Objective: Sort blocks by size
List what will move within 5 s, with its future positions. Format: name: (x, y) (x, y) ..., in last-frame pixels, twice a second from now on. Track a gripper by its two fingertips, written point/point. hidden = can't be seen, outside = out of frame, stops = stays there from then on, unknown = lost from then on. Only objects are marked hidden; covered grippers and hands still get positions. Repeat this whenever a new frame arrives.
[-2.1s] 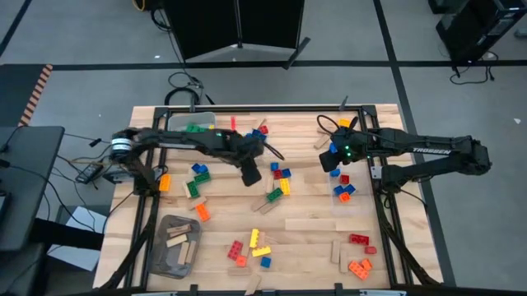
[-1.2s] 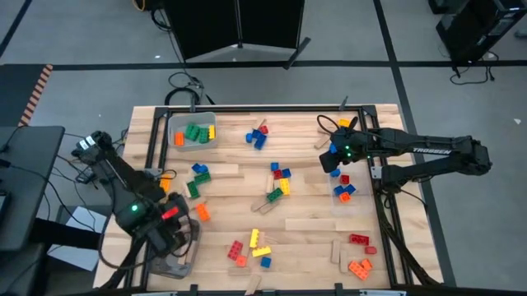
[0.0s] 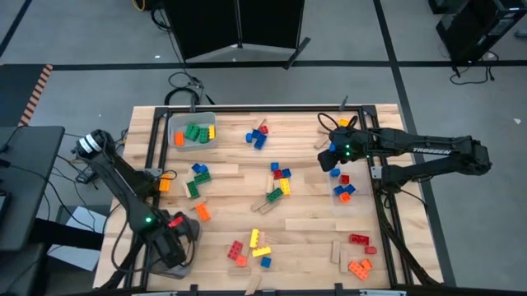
robot's left gripper: (173, 240)/(177, 249) (170, 206)/(175, 214) (212, 195)/(215, 203) (212, 175)/(215, 183) (200, 150)/(203, 158) (196, 143)/(198, 151) (182, 146)/(185, 154) (179, 148)/(185, 154) (202, 149)/(209, 153) (228, 175)/(236, 176) (248, 211)/(257, 213)
robot's right gripper: (318, 160)/(325, 156) (301, 151)/(307, 147) (270, 146)/(275, 140) (260, 140)/(268, 132) (256, 140)/(267, 133) (260, 139)/(271, 133) (261, 142)/(270, 134) (267, 147)/(274, 138) (276, 139)/(283, 129) (307, 118)/(314, 106) (327, 128)/(334, 118)

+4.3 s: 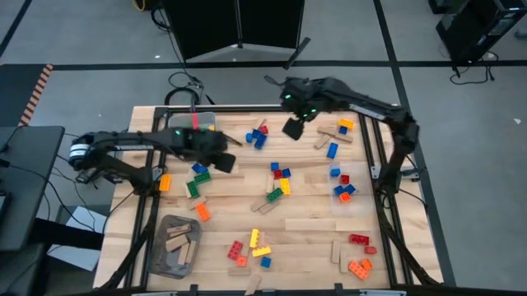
narrow yellow brick: (254, 238) (254, 238) (254, 238) (254, 238) (251, 236) (234, 199) (218, 166) (206, 150) (194, 133) (190, 126) (194, 124)
robot's left gripper: (217, 162)/(225, 164) (242, 197)/(251, 199) (251, 226)/(260, 229) (250, 232)/(258, 234) (251, 234)/(257, 235) (233, 210)/(238, 212) (219, 148)/(224, 151) (195, 135)/(199, 136) (190, 126)/(196, 127) (189, 120)/(195, 121) (187, 118)/(196, 121)
robot's right gripper: (293, 125)/(300, 114) (324, 119)/(332, 109) (328, 137)/(335, 126) (329, 138)/(335, 128) (328, 141)/(334, 131) (325, 146)/(331, 136) (320, 148)/(327, 139) (312, 145)/(320, 139) (309, 140)/(319, 136) (308, 146)/(317, 142) (307, 151)/(316, 147)

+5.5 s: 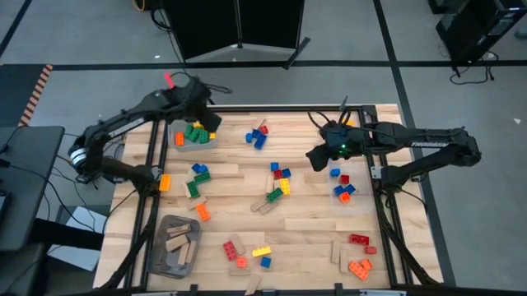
large green brick: (274, 195) (274, 195) (274, 195) hidden hidden hidden hidden hidden (297, 163) (291, 161) (273, 152)
robot's left gripper: (202, 111)/(209, 116) (220, 149)/(226, 156) (214, 189)/(216, 199) (210, 210)/(209, 221) (207, 215)/(206, 226) (208, 212)/(207, 224) (212, 213)/(210, 225) (222, 214)/(221, 226) (236, 165)/(242, 173) (225, 139)/(230, 146) (226, 141)/(230, 147)
robot's right gripper: (306, 155)/(315, 149) (303, 181)/(308, 170) (300, 197)/(303, 183) (267, 207)/(267, 191) (279, 202)/(275, 187) (280, 198)/(275, 185) (279, 199)/(275, 189) (282, 194)/(281, 187) (294, 175)/(296, 167) (296, 172)/(297, 164) (270, 158)/(273, 151)

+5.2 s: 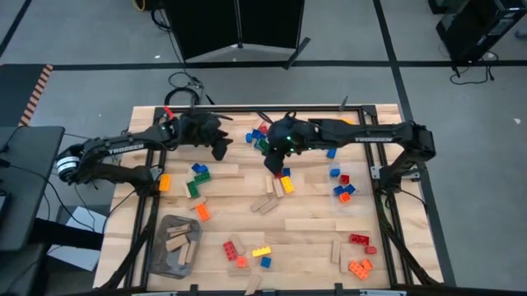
large green brick: (263, 146) (261, 142) (262, 127) (258, 123) (258, 123) (244, 117) (230, 119) (218, 127) (205, 135) (200, 138) (200, 138)
robot's left gripper: (229, 135)/(233, 141) (234, 130)/(240, 140) (247, 119)/(249, 124) (256, 117)/(261, 122) (260, 118)/(265, 121) (260, 115)/(262, 116) (204, 121)/(208, 121) (197, 138)/(204, 138) (199, 128)/(209, 128) (196, 111)/(206, 113) (203, 105)/(211, 114)
robot's right gripper: (262, 153)/(266, 147) (261, 148)/(265, 142) (259, 133)/(264, 126) (257, 128)/(261, 121) (257, 129)/(261, 121) (263, 136)/(269, 123) (280, 141)/(288, 128) (279, 140)/(286, 128) (279, 142)/(286, 130) (282, 150)/(292, 142) (283, 160)/(294, 155)

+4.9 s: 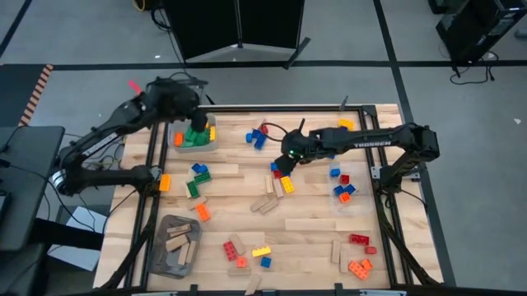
robot's left gripper: (201, 104)/(209, 111) (203, 121)/(208, 131) (205, 124)/(210, 134) (204, 126)/(209, 136) (205, 123)/(211, 132) (203, 118)/(209, 127) (203, 118)/(209, 128) (203, 118)/(209, 128) (201, 116)/(208, 126) (198, 113)/(206, 122) (198, 112)/(206, 121)
robot's right gripper: (284, 161)/(294, 155) (282, 157)/(294, 154) (306, 148)/(318, 146) (326, 148)/(338, 147) (336, 128)/(348, 130) (335, 127)/(346, 130) (338, 129)/(348, 132) (341, 137)/(350, 142) (340, 135)/(350, 139) (338, 130)/(348, 133) (338, 129)/(346, 132)

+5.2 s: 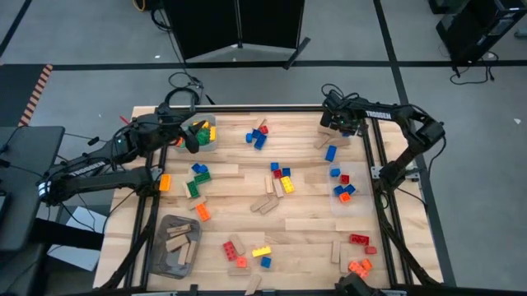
small blue brick: (346, 132) (337, 136) (337, 136) (339, 140) (338, 142) (337, 144) (337, 145) hidden hidden hidden hidden
robot's right gripper: (336, 130)/(343, 133) (329, 129)/(336, 131) (333, 132)/(343, 133) (332, 139)/(344, 141) (331, 143)/(341, 145) (329, 145)/(340, 145) (327, 148)/(340, 145) (330, 148)/(339, 144) (331, 146)/(337, 144) (337, 137)/(344, 136) (340, 168)/(349, 168)

